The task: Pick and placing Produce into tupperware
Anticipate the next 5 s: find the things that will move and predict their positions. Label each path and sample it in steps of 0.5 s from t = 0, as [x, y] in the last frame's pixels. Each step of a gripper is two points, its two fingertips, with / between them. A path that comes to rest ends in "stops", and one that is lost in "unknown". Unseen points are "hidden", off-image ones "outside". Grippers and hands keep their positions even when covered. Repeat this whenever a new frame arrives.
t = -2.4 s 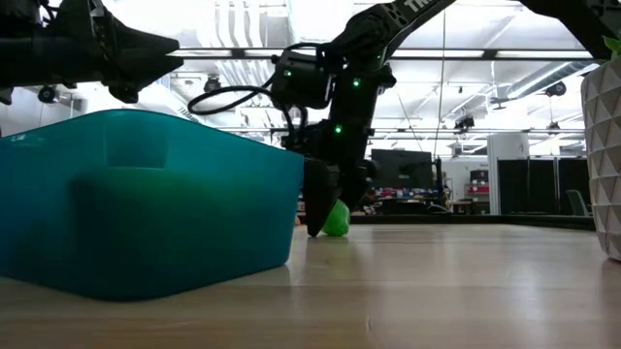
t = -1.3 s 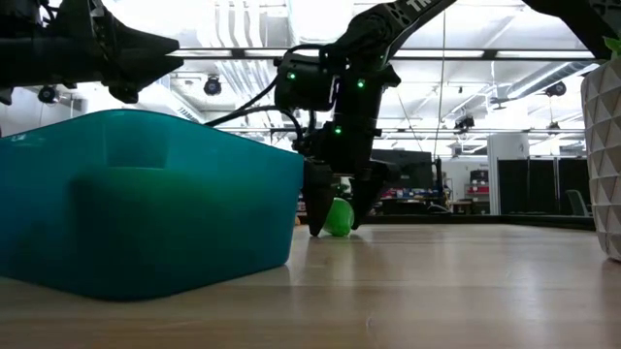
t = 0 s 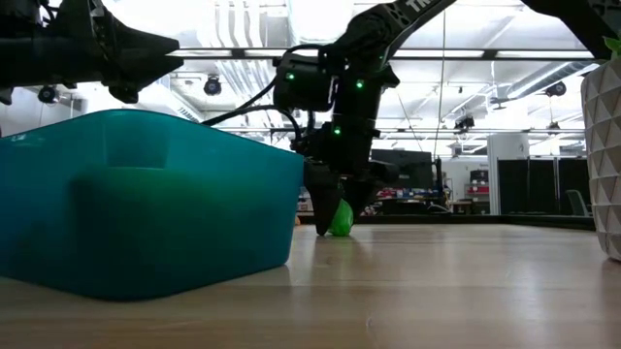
green leafy vegetable: [339, 217] [308, 183] [248, 109] [180, 78] [129, 95] [105, 108] hidden hidden hidden hidden hidden
robot's right gripper: [324, 236]/[344, 231] [302, 203]/[321, 202] [228, 118]/[249, 129] [128, 47]/[161, 76] [70, 97]/[113, 124] [38, 83]/[88, 117] [32, 89]/[85, 124] [42, 122]/[95, 152] [14, 103]/[91, 150] outside/[125, 28] outside/[273, 1]

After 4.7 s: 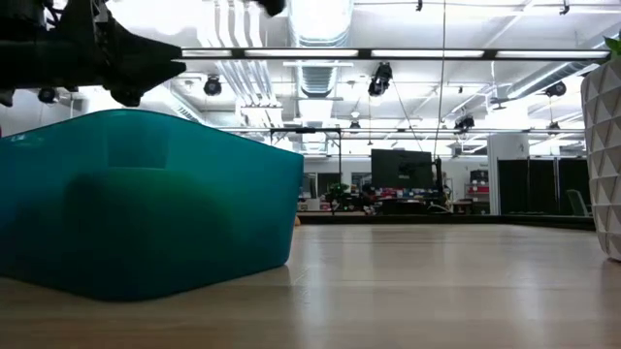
robot's left gripper: [181, 66]/[179, 54] [184, 73]/[182, 60] [180, 47]/[178, 35] [179, 35]/[178, 24] stops
robot's right gripper: outside outside/[329, 13] [351, 71]/[353, 85] [263, 140]/[270, 155] [247, 221]/[258, 221] [249, 238]/[258, 236] [246, 241]/[255, 239] [247, 240]/[255, 239] [248, 236]/[251, 236] [219, 188]/[223, 190] [153, 83]/[159, 92]

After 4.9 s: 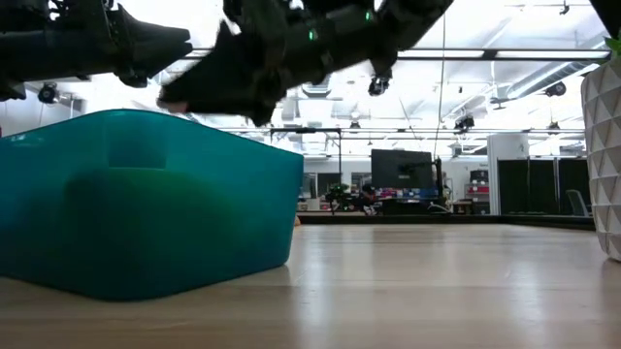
robot's left gripper: [181, 39]/[180, 28] [180, 37]/[180, 25] [180, 37]/[179, 25] [180, 37]/[179, 25] [180, 37]/[179, 25] [180, 36]/[179, 23] [178, 29]/[177, 15] outside outside [163, 39]/[170, 29] [194, 28]/[194, 17]
robot's right gripper: [165, 99]/[171, 107] [100, 108]/[111, 117] [85, 119]/[104, 132] [94, 100]/[116, 115] outside/[178, 27] outside/[343, 9] [432, 8]/[433, 18] outside outside outside [429, 2]/[435, 16]

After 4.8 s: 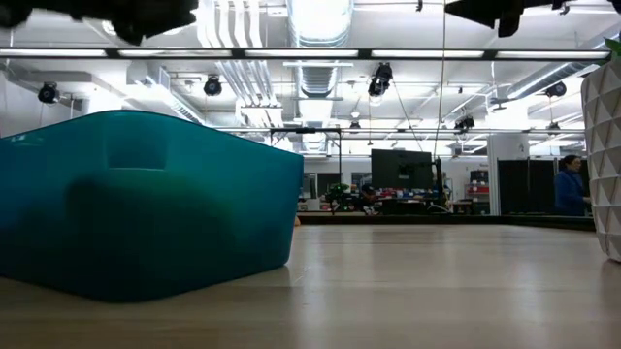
robot's left gripper: [190, 21]/[193, 11] [176, 10]/outside [123, 33]/[112, 9] outside outside outside outside outside outside outside [113, 58]/[113, 56]
robot's right gripper: outside/[444, 6] [412, 26]/[419, 38] [379, 54]/[389, 69] [339, 62]/[353, 75] [323, 71]/[338, 81] stops

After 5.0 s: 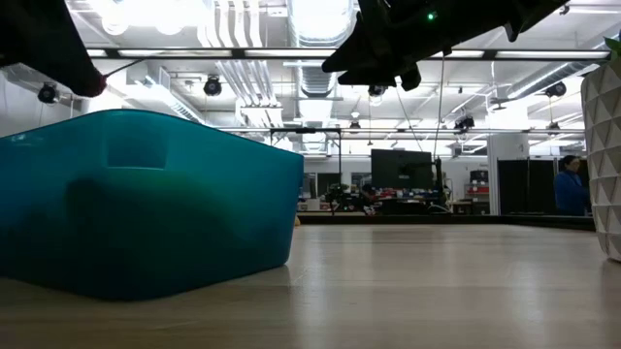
robot's left gripper: [113, 58]/[113, 56] [106, 99]/[107, 98] [107, 100]/[111, 85] outside outside outside outside outside outside outside [167, 54]/[167, 54]
robot's right gripper: [323, 70]/[337, 80] [323, 70]/[337, 80] [323, 70]/[337, 80] outside/[346, 11] outside outside outside outside outside outside outside

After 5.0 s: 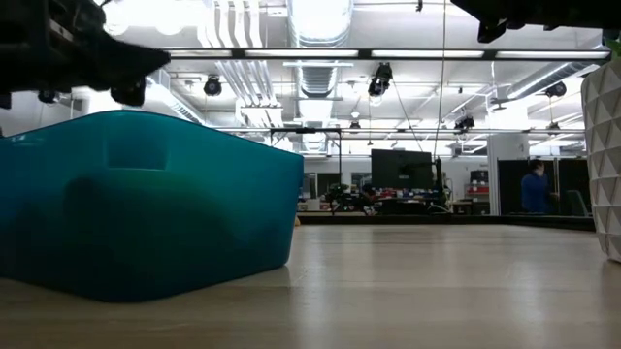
robot's left gripper: [167, 54]/[167, 54] [158, 82]/[158, 82] [154, 84]/[154, 84] [156, 85]/[156, 85] [157, 85]/[157, 85] [157, 85]/[157, 85] [156, 86]/[156, 86] [152, 81]/[152, 81] stops
robot's right gripper: outside [449, 4]/[449, 4] [452, 22]/[452, 22] [460, 69]/[460, 69] [486, 63]/[486, 63] [512, 38]/[512, 38] [486, 83]/[486, 83] [483, 95]/[483, 95] [482, 100]/[482, 100] stops

